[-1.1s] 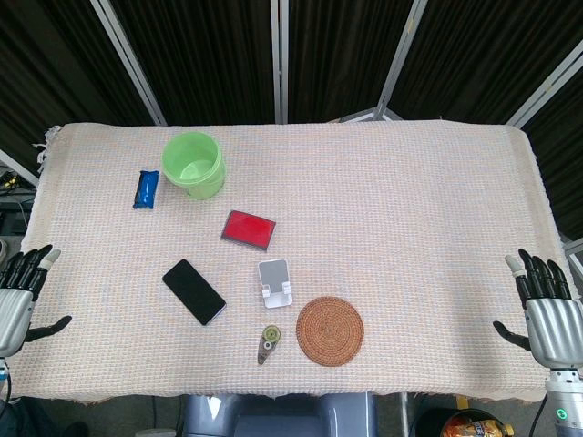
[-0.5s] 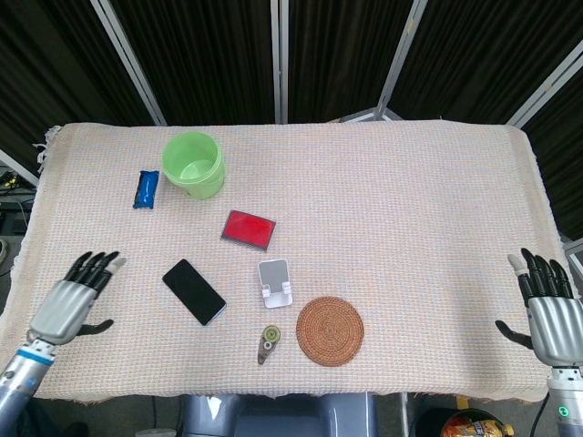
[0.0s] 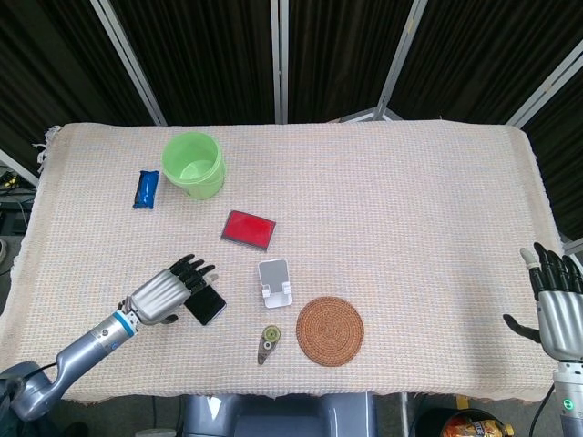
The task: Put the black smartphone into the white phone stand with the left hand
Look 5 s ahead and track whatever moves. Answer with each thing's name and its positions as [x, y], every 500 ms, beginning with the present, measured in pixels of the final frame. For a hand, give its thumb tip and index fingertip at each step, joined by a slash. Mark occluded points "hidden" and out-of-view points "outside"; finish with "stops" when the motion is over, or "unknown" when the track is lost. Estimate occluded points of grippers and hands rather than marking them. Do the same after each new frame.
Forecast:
black smartphone: [194, 292] [194, 292] [194, 292] [189, 285] [209, 264] [244, 254] [266, 257] [273, 260] [276, 264] stops
left robot hand: [177, 318]/[217, 277] [181, 311]/[216, 281] [186, 309]/[216, 285] [181, 303]/[211, 279] [203, 286]/[234, 267] [233, 274]/[273, 267] [246, 266]/[288, 260] [254, 265]/[289, 255] [257, 268]/[290, 258] [260, 269]/[292, 259] [260, 267]/[304, 258]
right robot hand: [505, 316]/[523, 249] [508, 314]/[528, 247] [510, 313]/[531, 246] [510, 313]/[532, 246] [512, 313]/[536, 246] [518, 313]/[544, 246] [523, 313]/[552, 245] [526, 312]/[555, 245] stops

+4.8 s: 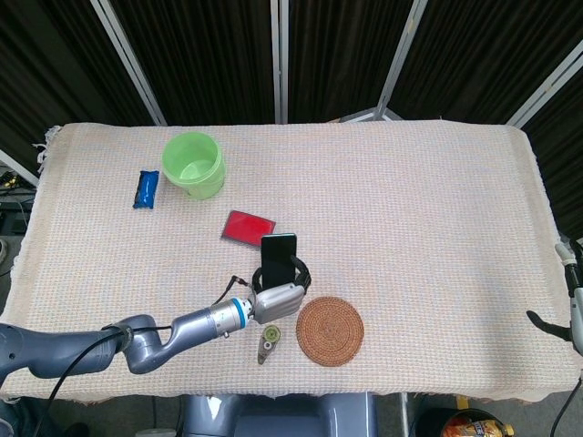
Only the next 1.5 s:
left robot hand: [261, 268]/[293, 258] [261, 263]/[312, 254] [238, 258]/[269, 235] [126, 287]/[139, 223]
right robot hand: [527, 312]/[558, 244] [525, 313]/[555, 245] [522, 314]/[549, 246] [516, 313]/[542, 245]

